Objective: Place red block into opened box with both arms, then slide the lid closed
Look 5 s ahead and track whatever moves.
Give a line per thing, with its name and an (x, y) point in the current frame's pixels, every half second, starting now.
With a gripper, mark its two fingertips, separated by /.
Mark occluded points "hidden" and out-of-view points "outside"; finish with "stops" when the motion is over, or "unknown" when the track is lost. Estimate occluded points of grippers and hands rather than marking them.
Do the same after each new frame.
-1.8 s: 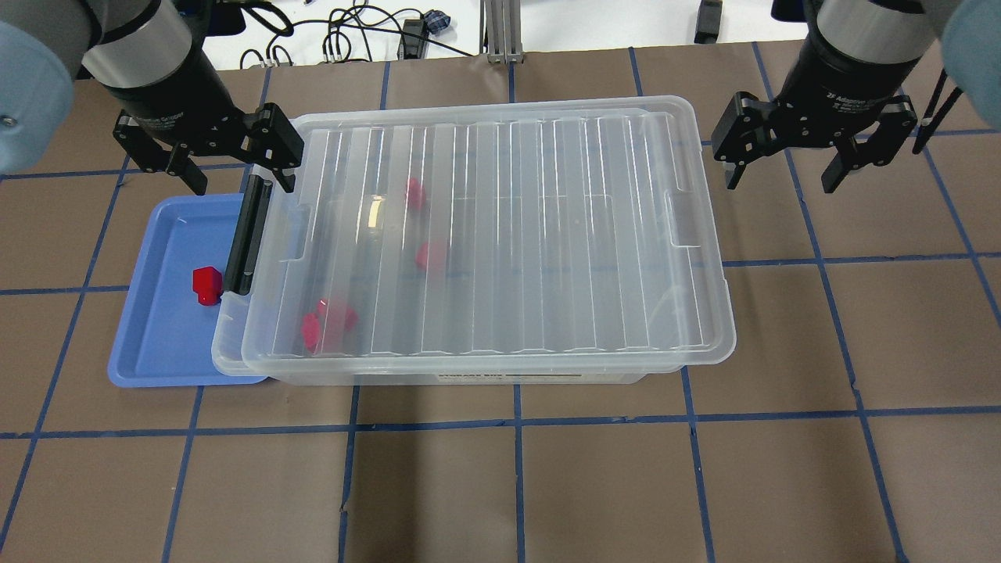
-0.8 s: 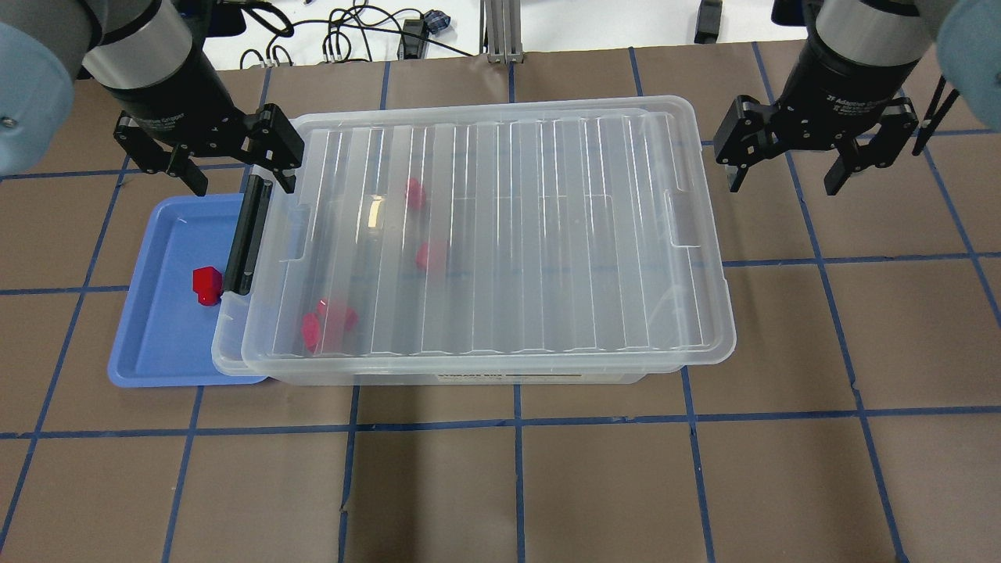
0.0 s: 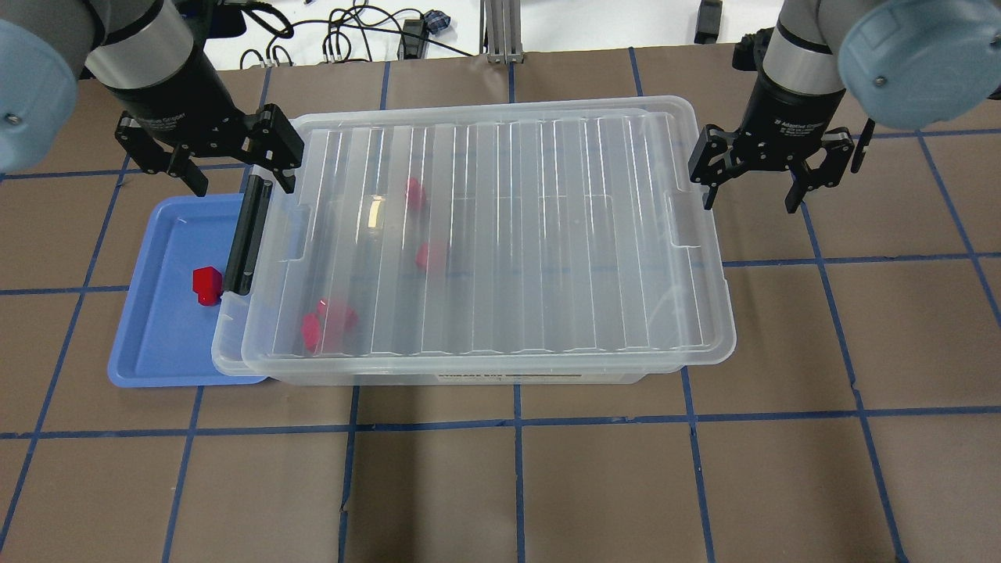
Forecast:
clear plastic lid: (491, 235) (491, 235) (496, 234) (509, 234) (522, 233) (566, 231) (602, 230) (619, 230) (632, 230) (645, 230) (648, 230)
robot's left gripper: (208, 190)/(288, 186) (208, 190)/(289, 186) (208, 189)/(288, 186) (200, 190)/(281, 186) (187, 200)/(270, 195) (188, 201)/(270, 196) (189, 201)/(271, 196) (191, 203)/(273, 198) (165, 198)/(244, 191) (88, 218)/(152, 215) (115, 270)/(170, 266)
robot's right gripper: (711, 205)/(787, 209) (697, 205)/(767, 208) (694, 205)/(762, 208) (696, 206)/(764, 208) (722, 207)/(790, 202) (768, 204)/(837, 198) (812, 202)/(882, 194) (823, 201)/(894, 191) (832, 201)/(904, 190) (853, 202)/(925, 192) (861, 187)/(936, 177)

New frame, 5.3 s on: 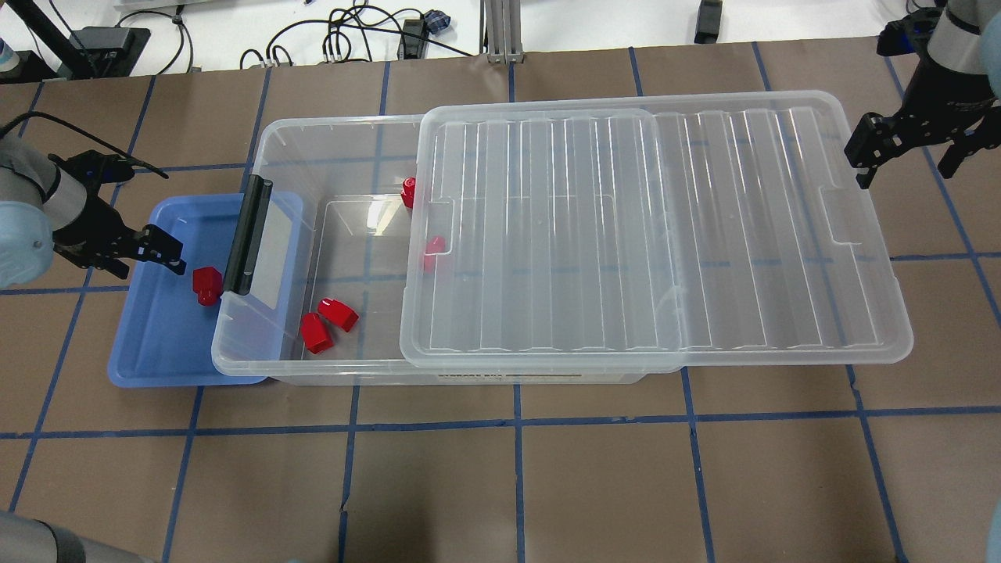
red block: (206, 285) (206, 285) (206, 285) (198, 288) (177, 271) (152, 211) (219, 214) (285, 216) (322, 226) (330, 242) (346, 251)
robot's left gripper: (140, 276)/(192, 271) (162, 280)/(211, 272) (176, 284)/(221, 275) (189, 288)/(215, 282) (173, 274)/(192, 270) (153, 211)/(175, 207) (245, 187)/(268, 184) (298, 203)/(321, 201) (319, 228)/(340, 226) (324, 238)/(345, 237) (300, 223)/(353, 220)
robot's right gripper: (868, 179)/(946, 169) (865, 185)/(948, 177) (859, 183)/(943, 176) (857, 186)/(939, 178) (857, 181)/(939, 173) (857, 181)/(938, 174) (854, 186)/(934, 179) stops

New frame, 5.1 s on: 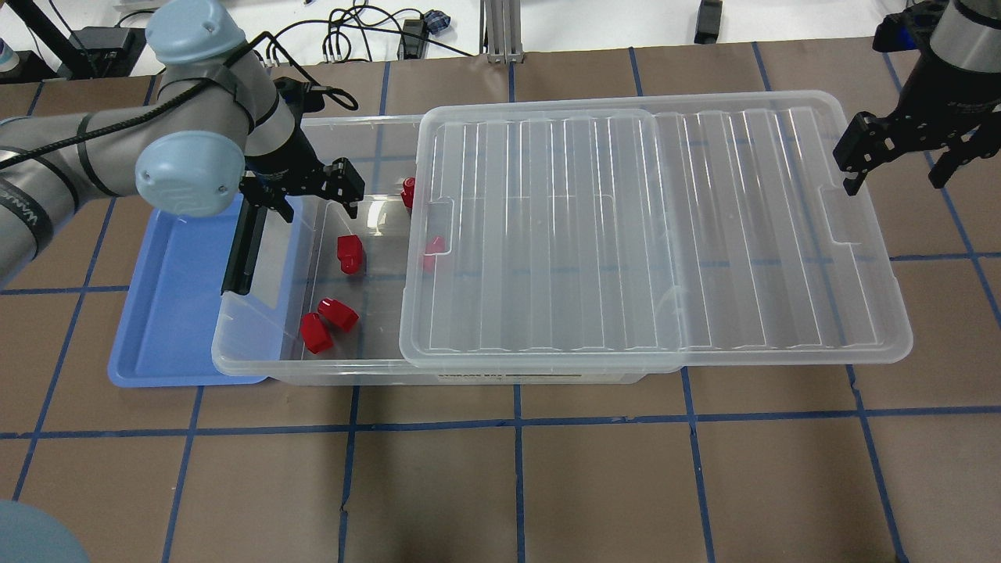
clear plastic lid: (648, 230) (648, 230) (648, 230) (648, 230) (637, 230) (625, 230) (584, 231) (535, 234) (500, 235) (486, 236) (477, 236)
robot's left gripper: (293, 217)/(351, 212) (262, 191)/(328, 187) (242, 179)/(316, 178) stops
robot's right gripper: (851, 188)/(931, 182) (856, 188)/(936, 181) (889, 191)/(969, 188) (896, 204)/(974, 202) (882, 209)/(956, 208) (854, 205)/(927, 201) (798, 203)/(870, 199) (750, 201)/(820, 201) (725, 202)/(794, 202) (707, 203)/(777, 202) (724, 174)/(801, 178)

